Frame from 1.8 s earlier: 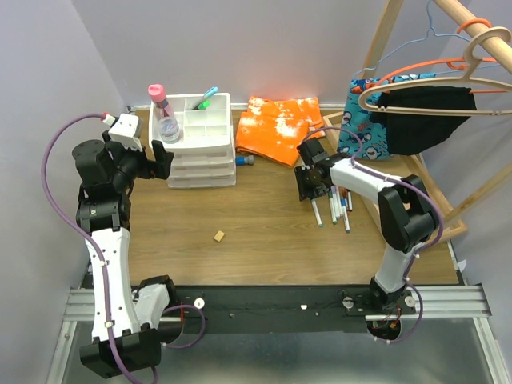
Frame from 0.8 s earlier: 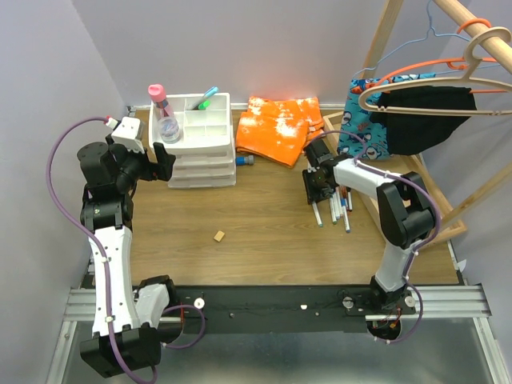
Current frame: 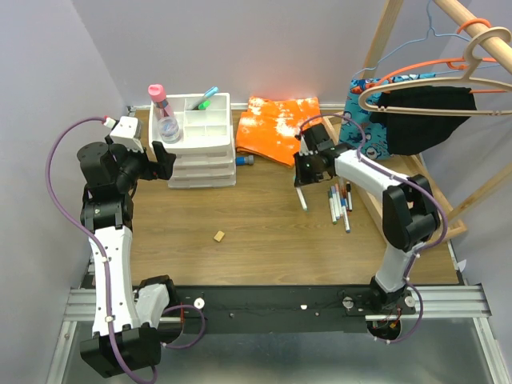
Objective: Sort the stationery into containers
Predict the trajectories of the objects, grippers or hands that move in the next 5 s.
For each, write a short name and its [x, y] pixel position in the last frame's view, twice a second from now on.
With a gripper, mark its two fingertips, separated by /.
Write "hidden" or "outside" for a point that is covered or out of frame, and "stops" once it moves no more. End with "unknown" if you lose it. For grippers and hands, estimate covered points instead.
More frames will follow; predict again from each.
teal-capped white marker: [300, 195] [270, 113] [220, 83] [186, 85] [198, 86] [215, 89] [219, 93] [218, 100] [214, 106] stops
beige clothes hanger: [452, 88] [456, 98] [458, 102] stops
robot's left gripper: [146, 149]/[174, 154] [141, 143]/[171, 148] [137, 143]/[167, 147] [136, 148]/[166, 152] [134, 151]/[164, 155] [133, 151]/[163, 154] [133, 152]/[163, 154] [134, 147]/[164, 149] [141, 145]/[170, 148] [146, 145]/[175, 150] [147, 147]/[176, 151]
robot's right gripper: [296, 185]/[298, 185] [267, 103]/[269, 102] [217, 74]/[219, 72] [183, 77]/[185, 75] [194, 76]/[196, 75] [212, 76]/[214, 75] [214, 85]/[218, 83] [226, 72]/[239, 65] [278, 153]/[289, 151] [313, 191]/[323, 190] [324, 193]/[333, 192]

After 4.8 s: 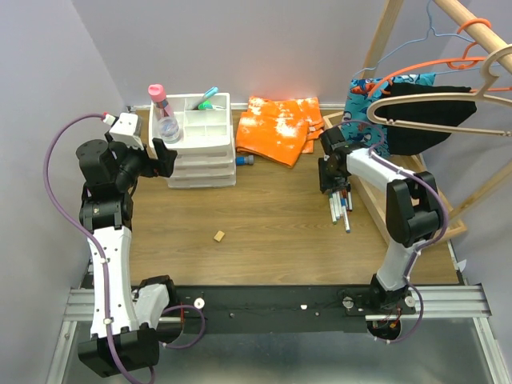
lavender-capped white marker: [335, 202] [335, 202] [334, 202] [313, 202] [313, 202] [313, 202] [313, 202] [313, 202] [314, 202] [282, 144] [249, 102]
dark-green-capped white marker: [332, 207] [332, 207] [331, 207] [310, 208] stops
robot's right gripper: [324, 191]/[332, 191] [329, 195]/[337, 195] [327, 197]/[334, 196] [302, 196]/[314, 195] [301, 187]/[309, 186] [304, 186]/[310, 186] [305, 188]/[311, 187] [309, 189]/[314, 189] [312, 194]/[315, 194] [282, 129]/[283, 129] [249, 64]/[251, 64]

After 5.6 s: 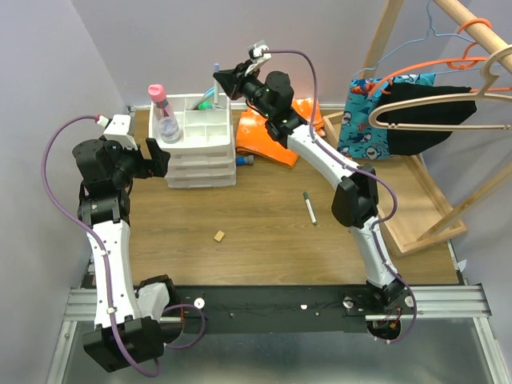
lavender-capped white marker: [216, 84] [218, 94] [222, 94] stops
dark-green-capped white marker: [310, 208] [310, 208] [310, 208] [310, 208] [310, 208] [308, 206] [303, 199] [284, 165] [245, 103] [217, 83] [216, 90]
robot's right gripper: [216, 73]/[217, 73] [213, 84]/[217, 82] [218, 90]/[228, 83] [266, 155]/[276, 152] [306, 198]/[315, 196] [306, 197]/[314, 195] [306, 201]/[308, 200] [279, 154]/[281, 153] [239, 89]/[240, 88] [214, 73]/[216, 71] [213, 76]/[215, 75]

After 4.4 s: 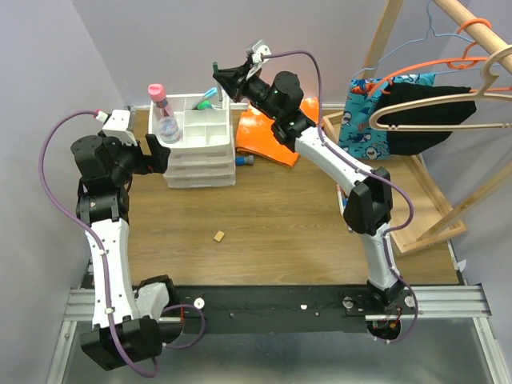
dark-green-capped white marker: [218, 82] [216, 88] [215, 95] [214, 101] stops
peach-capped white marker: [341, 200] [341, 200] [341, 200] [341, 200] [341, 200] [341, 200] [340, 200] [337, 200] [334, 200] [298, 180] [259, 121]
robot's right gripper: [215, 73]/[217, 72] [213, 75]/[215, 74] [216, 96]/[217, 95] [231, 91]/[241, 84] [304, 178]/[314, 176] [327, 188]/[336, 188] [333, 190]/[341, 189] [333, 191]/[341, 191] [330, 192]/[334, 191] [305, 178]/[306, 178] [258, 115]/[258, 115]

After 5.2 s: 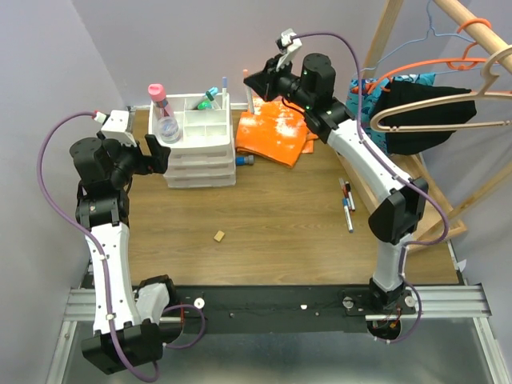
peach-capped white marker: [249, 91] [225, 91] [219, 88] [220, 92] [222, 96] stops
red pen: [346, 195] hidden hidden hidden [346, 195] [346, 195] [346, 195] [346, 196] [346, 197] [335, 196] [278, 150]
blue-capped white marker: [348, 215] [348, 215] [348, 215] [348, 215] [348, 215] [348, 215] [348, 215] [348, 215] [348, 215] [338, 218] [336, 220]
robot's right gripper: [246, 80]/[246, 80] [219, 82]/[219, 82] [215, 74]/[216, 74] [217, 94]/[217, 94] [232, 94]/[240, 88] [307, 173]/[318, 171] [331, 186]/[340, 184] [339, 179]/[347, 177] [334, 184]/[338, 183] [331, 184]/[332, 184] [273, 130]/[273, 130]

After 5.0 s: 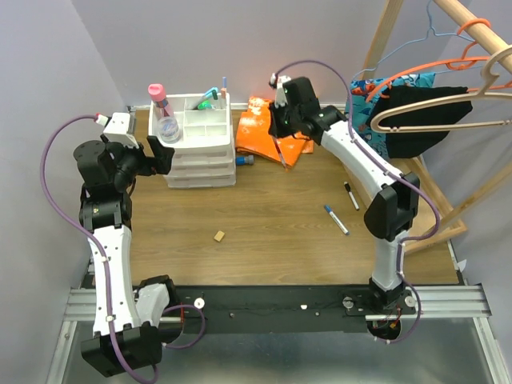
peach-capped white marker: [223, 98] [223, 98] [217, 98] [212, 97] stops
red pen: [278, 150] [252, 83] [236, 85] [224, 88] [224, 93] stops
blue-capped white marker: [336, 220] [336, 220] [336, 220] [336, 220] [336, 220] [336, 220] [336, 220] [336, 220] [336, 220] [319, 191] [277, 130]
robot's left gripper: [144, 145]/[173, 148] [139, 145]/[169, 148] [138, 146]/[168, 149] [133, 147]/[162, 149] [133, 149]/[162, 150] [137, 147]/[166, 148] [145, 145]/[174, 148] stops
robot's right gripper: [273, 130]/[273, 130] [254, 58]/[255, 57] [230, 58]/[230, 58] [225, 66]/[225, 66] [220, 83]/[226, 81] [259, 80]/[271, 76] [313, 189]/[323, 184] [322, 202]/[330, 196] [329, 216]/[335, 211] [325, 205]/[325, 205] [282, 119]/[282, 119]

